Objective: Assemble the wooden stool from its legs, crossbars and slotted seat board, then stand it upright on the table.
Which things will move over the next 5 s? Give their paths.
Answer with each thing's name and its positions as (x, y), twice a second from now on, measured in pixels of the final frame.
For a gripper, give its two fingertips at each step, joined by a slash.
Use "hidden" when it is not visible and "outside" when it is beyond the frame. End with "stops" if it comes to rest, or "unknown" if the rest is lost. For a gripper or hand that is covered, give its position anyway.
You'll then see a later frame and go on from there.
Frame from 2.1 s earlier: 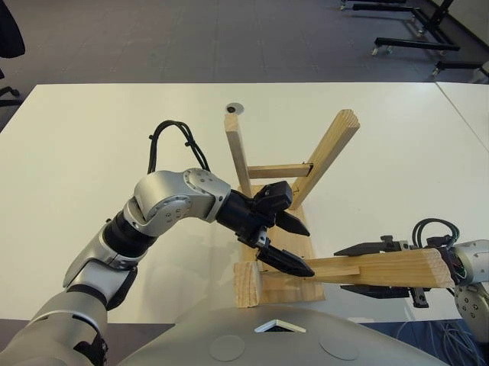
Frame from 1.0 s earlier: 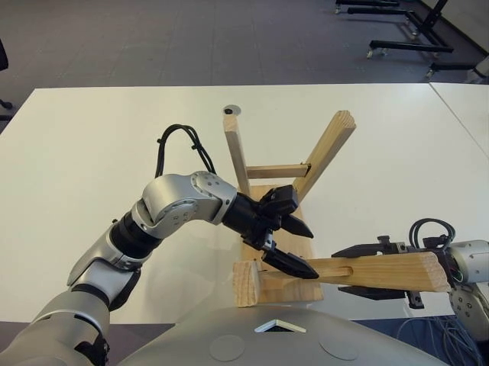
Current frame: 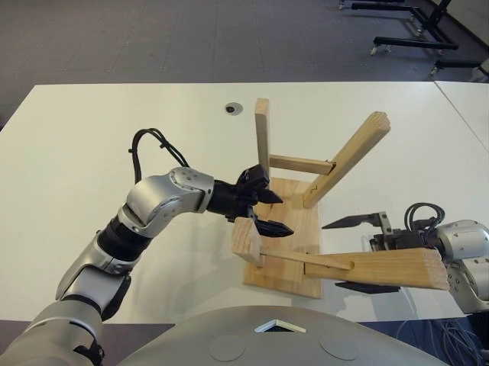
wooden stool: (307, 218) (307, 214) (303, 217) (291, 238) (287, 239) (287, 239) (287, 239) (287, 239) (290, 243) (286, 207) (284, 194)
left gripper: (283, 202)/(294, 233) (261, 186)/(274, 216) (213, 165)/(226, 196) (210, 191)/(223, 222) (196, 215)/(208, 246) (197, 216)/(208, 246) (198, 213)/(208, 244) (201, 205)/(214, 233) (205, 194)/(222, 218) (204, 171)/(224, 192) (200, 164)/(221, 183)
right gripper: (322, 228)/(335, 284) (319, 224)/(329, 275) (331, 185)/(330, 229) (328, 216)/(329, 260) (305, 218)/(301, 261) (308, 210)/(302, 251) (309, 201)/(300, 240) (302, 198)/(293, 238) (321, 195)/(300, 229) (308, 151)/(277, 174) (320, 146)/(291, 168)

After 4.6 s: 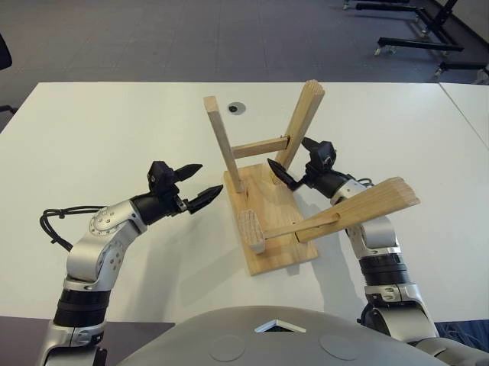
wooden stool: (284, 194) (284, 194) (281, 194) (257, 191) (251, 191) (251, 191) (252, 191) (254, 190) (257, 186) (261, 183) (264, 184)
left gripper: (203, 165)/(224, 185) (199, 164)/(221, 183) (186, 192)/(207, 212) (177, 194)/(197, 219) (151, 170)/(167, 198) (161, 165)/(173, 197) (158, 161)/(170, 196) (174, 165)/(184, 199) (176, 158)/(188, 190) (183, 161)/(197, 188) (188, 132)/(197, 173)
right gripper: (298, 138)/(267, 159) (325, 148)/(297, 171) (321, 188)/(306, 223) (309, 196)/(300, 236) (342, 177)/(335, 217) (339, 169)/(340, 215) (337, 171)/(341, 219) (332, 166)/(337, 214) (329, 164)/(334, 211) (329, 165)/(333, 211) (346, 120)/(357, 175)

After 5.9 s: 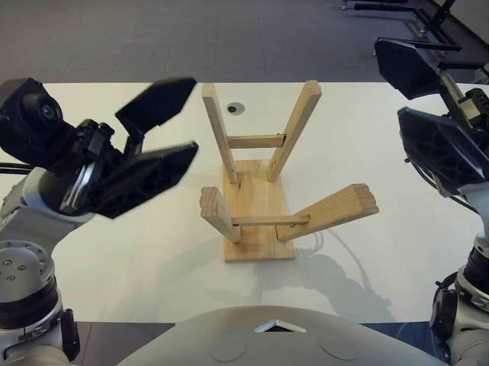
wooden stool: (267, 186) (267, 187) (265, 185) (264, 184) (270, 179) (272, 177) (265, 180) (248, 190) (239, 192) (229, 194) (215, 204)
left gripper: (196, 80)/(198, 144) (258, 152)/(267, 196) (236, 140)/(241, 177) (206, 104)/(200, 136) (241, 153)/(248, 176) (229, 135)/(241, 158) (191, 109)/(205, 133) (174, 137)/(192, 166) (164, 160)/(189, 185) (170, 158)/(191, 180) (156, 145)/(180, 162)
right gripper: (377, 40)/(399, 110) (303, 139)/(320, 214) (338, 77)/(365, 149) (368, 24)/(403, 94) (350, 39)/(374, 103) (375, 23)/(392, 74) (326, 133)/(314, 174) (309, 174)/(293, 214) (342, 131)/(314, 165) (302, 127)/(282, 164) (284, 161)/(281, 211)

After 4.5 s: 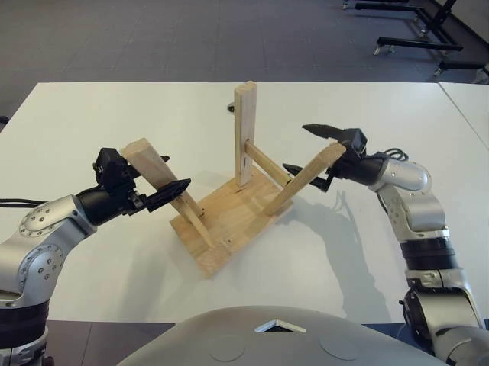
wooden stool: (229, 194) (215, 204) (211, 206) (219, 210) (217, 211) (213, 210) (211, 209) (211, 201) (212, 195) stops
left gripper: (170, 158)/(191, 180) (156, 145)/(180, 162) (145, 133)/(173, 148) (160, 158)/(181, 177) (164, 165)/(185, 183) (172, 158)/(192, 179) (144, 138)/(164, 157) (103, 153)/(120, 167) (119, 203)/(135, 223) (150, 225)/(167, 251) (164, 223)/(181, 250)
right gripper: (302, 127)/(282, 164) (284, 161)/(281, 211) (320, 111)/(307, 152) (262, 145)/(263, 187) (244, 162)/(246, 208) (240, 166)/(241, 213) (242, 163)/(239, 208) (271, 136)/(263, 178) (298, 153)/(289, 194) (300, 182)/(291, 224) (294, 191)/(286, 234)

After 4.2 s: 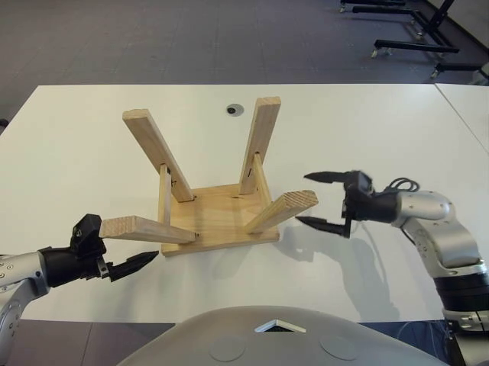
wooden stool: (212, 195) (213, 195) (215, 196) (216, 196) (217, 186) (217, 177) (218, 176) (217, 175) (217, 173) stops
left gripper: (141, 226)/(159, 252) (156, 224)/(172, 250) (170, 222)/(186, 249) (184, 220)/(199, 248) (175, 203)/(193, 229) (168, 190)/(188, 215) (170, 193)/(189, 217) (171, 195)/(190, 219) (172, 197)/(191, 220) (173, 197)/(192, 220) (177, 195)/(195, 218)
right gripper: (303, 176)/(295, 217) (297, 186)/(289, 228) (292, 195)/(283, 238) (286, 204)/(277, 249) (290, 199)/(276, 240) (291, 196)/(273, 233) (281, 201)/(264, 237) (282, 200)/(269, 235) (292, 194)/(284, 229) (299, 173)/(289, 206) (265, 161)/(256, 200)

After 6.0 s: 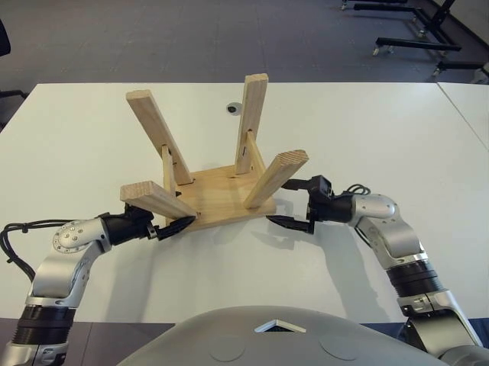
wooden stool: (212, 170) (213, 171) (217, 177) (226, 187) (241, 197) (246, 202) (238, 200) (230, 201) (230, 201) (234, 201) (239, 200)
left gripper: (182, 193)/(196, 217) (186, 203)/(196, 224) (187, 214)/(194, 229) (191, 225)/(198, 240) (201, 231)/(206, 246) (193, 223)/(198, 239) (166, 219)/(172, 240) (160, 244)/(168, 275) (182, 243)/(194, 276) (186, 243)/(198, 267) (189, 249)/(195, 265)
right gripper: (274, 184)/(265, 217) (266, 194)/(256, 219) (266, 202)/(255, 216) (279, 208)/(271, 222) (301, 204)/(296, 217) (310, 193)/(308, 204) (306, 186)/(305, 204) (311, 201)/(309, 236) (291, 215)/(292, 251) (288, 224)/(288, 252) (290, 239)/(291, 255)

